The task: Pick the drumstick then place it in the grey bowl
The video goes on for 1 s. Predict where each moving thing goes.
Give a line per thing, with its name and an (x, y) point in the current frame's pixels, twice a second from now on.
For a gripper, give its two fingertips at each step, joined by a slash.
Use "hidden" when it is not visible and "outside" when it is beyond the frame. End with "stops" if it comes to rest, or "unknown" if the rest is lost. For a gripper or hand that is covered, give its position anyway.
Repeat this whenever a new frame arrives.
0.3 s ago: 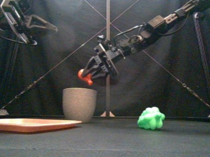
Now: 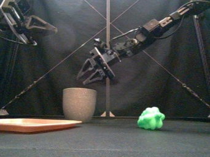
right gripper: (77, 79)/(84, 84) (94, 76)/(98, 81) (122, 51)/(123, 57)

